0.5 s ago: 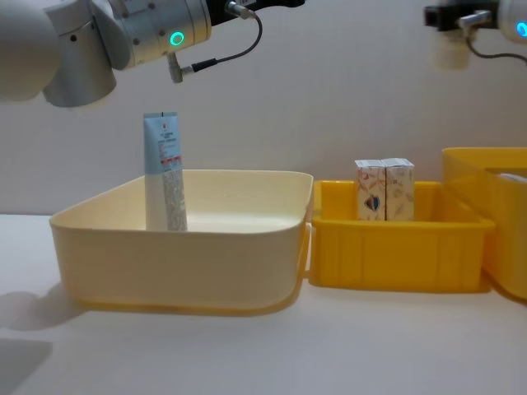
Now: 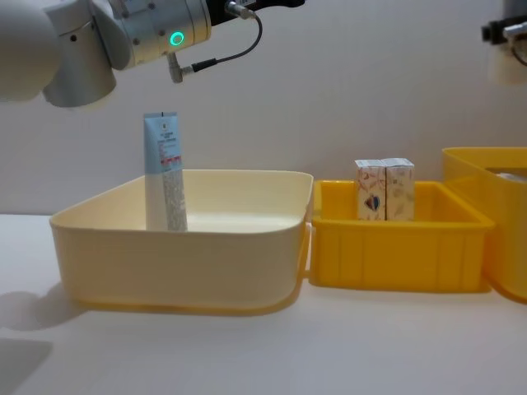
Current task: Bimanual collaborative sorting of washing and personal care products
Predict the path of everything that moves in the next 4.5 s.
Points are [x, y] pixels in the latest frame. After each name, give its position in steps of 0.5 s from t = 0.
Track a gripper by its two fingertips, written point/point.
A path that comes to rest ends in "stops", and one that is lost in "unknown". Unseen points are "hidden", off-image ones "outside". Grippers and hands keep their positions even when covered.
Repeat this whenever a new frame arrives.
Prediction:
light blue and white tube: [510, 31] hidden hidden hidden hidden [521, 150] [521, 149] [513, 154] [501, 163] [489, 173]
right gripper: [492, 34]/[483, 34] [501, 61]/[492, 61] [510, 88]/[501, 88] [519, 115]/[510, 114] [510, 134]/[501, 131] [501, 153]/[493, 148] [499, 164]/[493, 158] [500, 168]/[494, 161] stops

